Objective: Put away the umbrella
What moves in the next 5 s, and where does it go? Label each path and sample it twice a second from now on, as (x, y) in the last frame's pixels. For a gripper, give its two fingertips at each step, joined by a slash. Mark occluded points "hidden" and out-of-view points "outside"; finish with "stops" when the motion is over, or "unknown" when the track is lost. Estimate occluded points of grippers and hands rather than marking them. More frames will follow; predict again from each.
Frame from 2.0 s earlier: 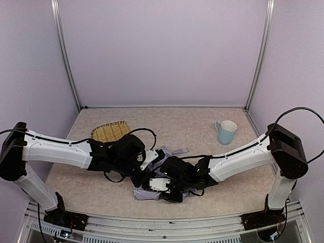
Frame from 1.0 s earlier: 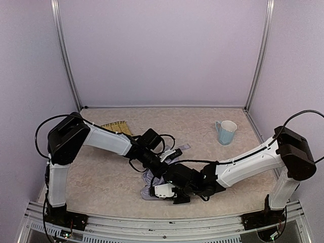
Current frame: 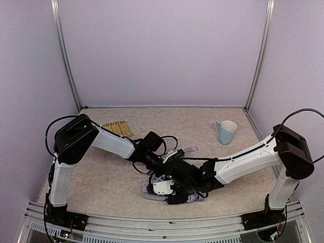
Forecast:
lavender folding umbrella: (171, 185) (172, 182) (171, 180) (172, 180) (174, 179) (181, 177) (184, 175) (184, 175) (183, 175) stops
robot's left gripper: (178, 181)/(178, 181) (179, 159)/(183, 163) (144, 99)/(153, 105) (155, 165)/(157, 185) (164, 177)/(163, 198) (169, 182)/(169, 192) (173, 183)/(173, 192) (173, 183)/(173, 192) (172, 183)/(172, 192) stops
robot's right gripper: (167, 199)/(165, 183) (165, 196)/(165, 188) (165, 194)/(166, 187) (166, 193)/(166, 189) (166, 195)/(164, 191) (173, 192)/(172, 184) (189, 177)/(194, 166) (197, 185)/(202, 182) (194, 188)/(194, 188) (189, 184)/(192, 182) (191, 180)/(195, 176)

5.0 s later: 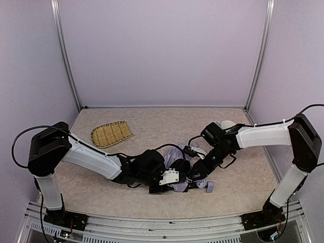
lavender folding umbrella: (182, 173) (182, 173) (180, 171) (178, 167) (178, 166) (181, 167) (182, 167) (182, 168) (181, 168) (176, 172) (172, 178)
robot's left gripper: (171, 181)/(171, 190) (171, 181)/(171, 190) (171, 180)/(171, 188) (168, 179)/(168, 186) (173, 179)/(174, 185) (175, 179)/(176, 184) (175, 179)/(176, 184) (175, 179)/(175, 183) (166, 173)/(167, 180) (154, 166)/(154, 178) (161, 176)/(161, 192)
robot's right gripper: (190, 179)/(195, 176) (194, 180)/(196, 179) (183, 171)/(183, 171) (172, 173)/(172, 173) (177, 169)/(182, 166) (193, 152)/(201, 147) (184, 182)/(190, 159) (183, 183)/(185, 167) (182, 184)/(182, 178) (179, 189)/(180, 184) (174, 195)/(174, 191)

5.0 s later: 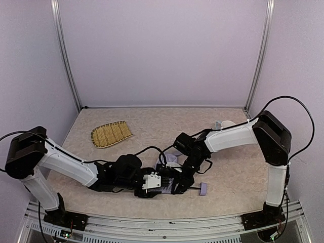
lavender folding umbrella: (171, 178) (176, 174) (180, 168) (181, 169) (181, 171) (180, 174) (176, 182) (177, 183) (180, 181) (182, 179) (183, 179)
robot's left gripper: (160, 176)/(160, 192) (164, 182)/(164, 189) (169, 176)/(170, 182) (172, 177)/(172, 182) (172, 178)/(171, 183) (159, 166)/(159, 183) (150, 162)/(150, 184) (163, 177)/(161, 198) (166, 180)/(165, 190) (173, 181)/(172, 189) (172, 181)/(171, 189)
robot's right gripper: (174, 195)/(174, 191) (179, 193)/(181, 184) (185, 178)/(189, 159) (181, 186)/(181, 165) (179, 178)/(180, 168) (177, 187)/(177, 177) (177, 193)/(177, 186) (176, 194)/(177, 190) (179, 194)/(180, 183) (185, 187)/(188, 166) (184, 192)/(186, 175)

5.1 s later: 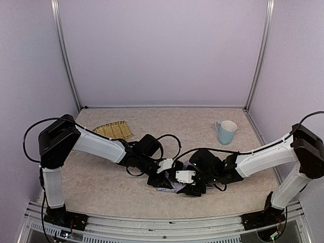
lavender folding umbrella: (183, 179) (184, 173) (180, 137) (178, 120) (175, 118) (178, 124) (164, 165) (165, 168) (179, 149) (175, 164) (170, 181)
robot's left gripper: (172, 181)/(171, 189) (153, 163)/(156, 183) (141, 127)/(147, 155) (144, 141)/(148, 158) (161, 144)/(167, 162) (169, 166)/(169, 166) (164, 156)/(164, 156) (154, 159)/(154, 159) (154, 163)/(154, 163) (173, 153)/(173, 153) (170, 162)/(170, 162)
robot's right gripper: (184, 192)/(185, 175) (184, 184)/(185, 178) (185, 141)/(187, 133) (185, 127)/(188, 120) (180, 123)/(183, 117) (183, 124)/(186, 118) (167, 169)/(167, 162) (166, 171)/(167, 164) (186, 148)/(187, 141) (177, 174)/(175, 166) (170, 191)/(169, 185)

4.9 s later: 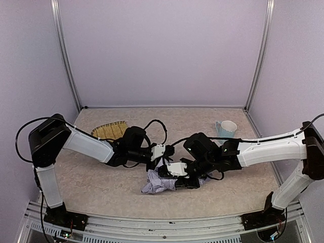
lavender folding umbrella: (171, 180) (167, 185) (183, 144) (185, 152) (179, 168) (178, 169) (178, 169) (179, 171) (177, 170) (181, 167) (182, 162)
robot's left gripper: (171, 160)/(171, 160) (165, 166)/(165, 166) (161, 146)/(161, 146) (162, 155)/(162, 155) (157, 152)/(157, 152) (156, 149)/(156, 149) (151, 145)/(151, 145) (148, 144)/(149, 145) (143, 140)/(147, 154) (150, 172)/(154, 181) (177, 171)/(177, 171)
robot's right gripper: (171, 189)/(170, 181) (167, 193)/(167, 187) (185, 149)/(188, 144) (189, 155)/(192, 152) (183, 173)/(190, 165) (188, 170)/(197, 158) (199, 170)/(205, 164) (197, 181)/(202, 177) (198, 180)/(199, 179) (197, 176)/(198, 175) (195, 175)/(196, 174)

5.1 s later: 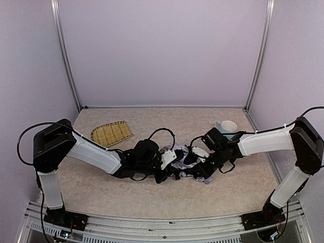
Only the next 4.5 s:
lavender folding umbrella: (182, 161) (179, 154) (180, 144) (182, 141) (184, 142) (184, 143) (185, 144) (187, 145) (187, 126) (188, 103)
robot's left gripper: (178, 171)/(178, 171) (186, 173)/(188, 182) (180, 179)/(179, 197) (150, 152)/(146, 177) (148, 133)/(152, 151) (153, 145)/(154, 157) (151, 143)/(151, 143) (142, 94)/(142, 94) (158, 161)/(158, 161) (157, 161)/(159, 178)
robot's right gripper: (195, 175)/(195, 174) (189, 166)/(190, 165) (196, 153)/(196, 153) (202, 145)/(202, 144) (199, 141)/(199, 140) (198, 143)/(198, 142) (199, 144)/(199, 143) (201, 154)/(201, 153) (212, 119)/(213, 118) (210, 106)/(211, 105)

